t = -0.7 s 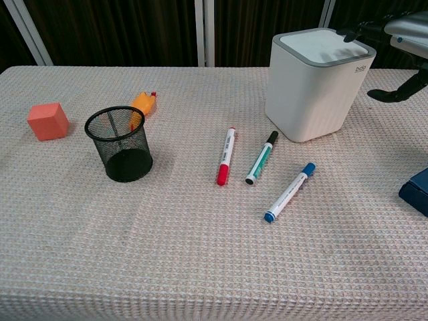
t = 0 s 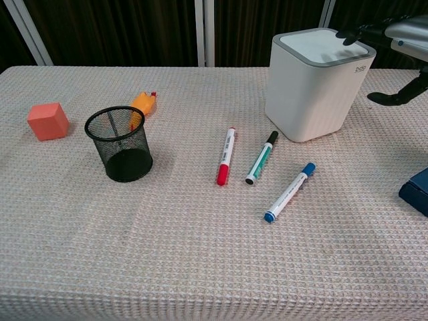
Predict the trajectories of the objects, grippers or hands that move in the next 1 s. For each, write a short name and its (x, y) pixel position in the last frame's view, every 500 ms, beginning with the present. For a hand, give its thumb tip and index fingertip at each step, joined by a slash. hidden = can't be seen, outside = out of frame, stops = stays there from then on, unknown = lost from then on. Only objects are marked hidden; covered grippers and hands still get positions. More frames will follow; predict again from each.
white trash bin with hinged lid: (316, 84) (316, 85) (318, 75)
right robot hand: (368, 96)/(344, 44) (361, 106)/(342, 56) (384, 72)/(368, 1)

